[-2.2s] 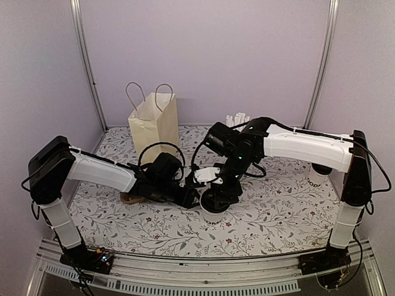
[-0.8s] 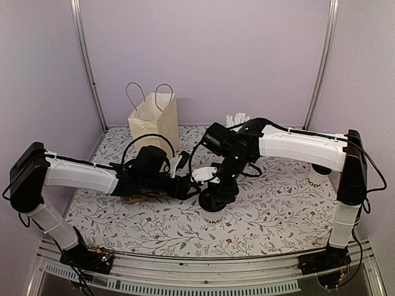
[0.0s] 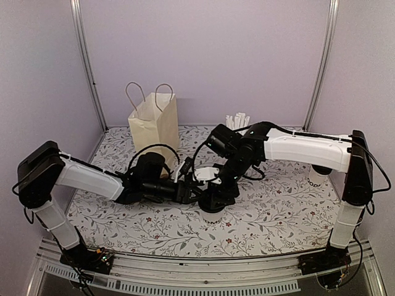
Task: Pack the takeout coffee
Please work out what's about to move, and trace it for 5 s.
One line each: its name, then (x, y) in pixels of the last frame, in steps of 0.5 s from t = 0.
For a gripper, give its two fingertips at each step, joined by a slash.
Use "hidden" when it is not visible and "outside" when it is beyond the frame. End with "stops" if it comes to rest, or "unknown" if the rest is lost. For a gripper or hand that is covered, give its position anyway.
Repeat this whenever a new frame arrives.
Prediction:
white coffee cup with black lid: (213, 207) (215, 206) (217, 205) (218, 205) (218, 204) (219, 203) (221, 203) (223, 204) stops
robot's left gripper: (200, 196)/(207, 196) (204, 198)/(209, 198) (206, 196)/(211, 196) (208, 194)/(213, 195) (209, 194)/(213, 195) (211, 193)/(214, 193) (213, 190)/(216, 191) (217, 193)/(221, 194) stops
robot's right gripper: (213, 210)/(211, 191) (218, 210)/(215, 188) (237, 196)/(239, 188) (233, 195)/(235, 192) (232, 196)/(234, 195) (232, 198)/(233, 198) (235, 196)/(238, 193) (238, 200)/(240, 191) (230, 217)/(229, 210) (229, 216)/(227, 209) (224, 217)/(223, 209)

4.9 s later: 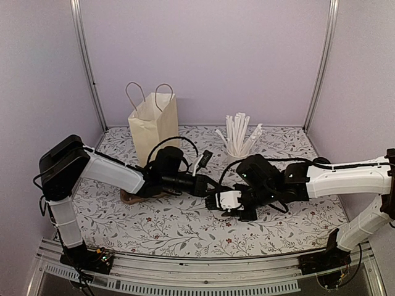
white coffee cup with black lid: (225, 204) (226, 205) (228, 206) (232, 211) stops
robot's left gripper: (218, 191)/(222, 192) (220, 190)/(224, 192) (225, 193)/(227, 195) (232, 195)/(233, 198) (232, 196)/(233, 199) (232, 196)/(233, 199) (231, 194)/(233, 198) (223, 187)/(229, 192) (206, 201)/(213, 200) (213, 203)/(218, 201) (218, 205)/(223, 203)
robot's right gripper: (225, 217)/(224, 211) (232, 208)/(230, 195) (245, 177)/(247, 168) (247, 201)/(248, 198) (247, 204)/(247, 204) (246, 205)/(246, 205) (245, 203)/(247, 203) (245, 196)/(247, 193) (250, 195)/(252, 193) (251, 204)/(252, 202) (250, 207)/(250, 205)

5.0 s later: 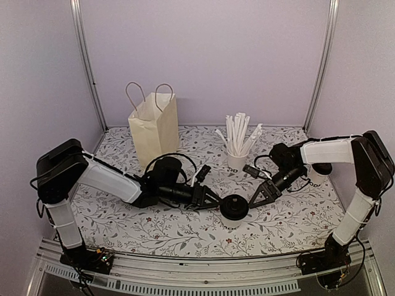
robot's left gripper: (218, 205)/(223, 203) (219, 206)/(222, 204) (220, 200)/(223, 199) (230, 186)/(237, 186) (227, 183)/(236, 183) (226, 188)/(236, 189) (229, 194)/(237, 195) stops
robot's right gripper: (250, 207)/(250, 205) (249, 208)/(249, 209) (247, 210)/(249, 212) (249, 207)/(248, 206) (252, 206)/(252, 203) (259, 189)/(260, 187) (252, 198)/(253, 198) (251, 202)/(252, 202) (251, 202)/(253, 203) (248, 208)/(249, 206) (248, 209)/(250, 210)

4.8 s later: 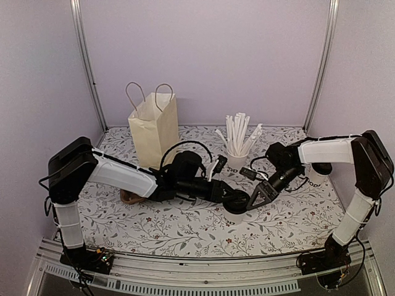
white coffee cup with black lid: (236, 207) (240, 205) (246, 206) (249, 210) (243, 207) (234, 204) (231, 204) (232, 206) stops
robot's left gripper: (230, 195)/(236, 196) (231, 192)/(239, 196) (230, 176)/(240, 182) (197, 188)/(208, 195) (201, 198)/(211, 209) (197, 204)/(206, 216) (193, 197)/(203, 210) (203, 194)/(214, 203) (211, 195)/(224, 202) (208, 195)/(223, 201) (213, 197)/(224, 201)
robot's right gripper: (248, 209)/(251, 208) (249, 203)/(250, 199) (254, 188)/(255, 177) (263, 224)/(257, 197) (260, 217)/(253, 192) (251, 216)/(247, 197) (241, 219)/(238, 200) (243, 223)/(240, 204) (245, 225)/(241, 206) stops

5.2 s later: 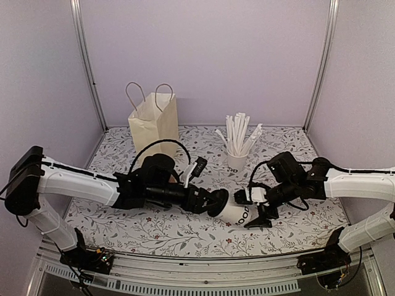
white coffee cup with black lid: (230, 208) (224, 211) (221, 212) (222, 213) (222, 214) (222, 215) (227, 211) (257, 189) (296, 175) (301, 176) (301, 176)
robot's left gripper: (210, 197)/(221, 202) (201, 190)/(216, 199) (209, 196)/(228, 213) (205, 181)/(224, 200) (161, 160)/(180, 173) (158, 156)/(176, 169) (159, 157)/(176, 170) (160, 158)/(177, 171) (160, 157)/(177, 169) (156, 158)/(174, 169) (170, 166)/(179, 169)
robot's right gripper: (245, 225)/(242, 199) (255, 209)/(255, 183) (263, 214)/(263, 187) (255, 204)/(253, 179) (233, 213)/(226, 188) (229, 222)/(222, 197) (227, 218)/(222, 199) (261, 189)/(263, 172) (296, 173)/(303, 161) (297, 173)/(308, 160) (294, 167)/(304, 151)

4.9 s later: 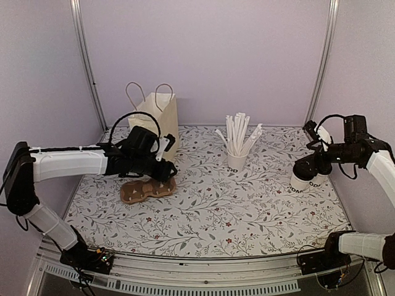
brown cardboard cup carrier: (147, 190) (147, 190) (119, 192) (113, 192) stops
cream paper bag with handles: (155, 132) (155, 132) (153, 132) (153, 132) (153, 132) (153, 132) (159, 139) (168, 151) (199, 179) (216, 184) (224, 187)
robot's left gripper: (165, 167)/(176, 172) (189, 176)/(189, 176) (145, 187)/(146, 187) (118, 121)/(137, 121) (118, 104)/(136, 104) (134, 103)/(142, 103) (139, 108)/(139, 108) (155, 120)/(156, 120) (194, 143)/(194, 143) (207, 141)/(215, 148) (122, 137)/(135, 141)
robot's right gripper: (296, 163)/(308, 147) (291, 171)/(297, 153) stops

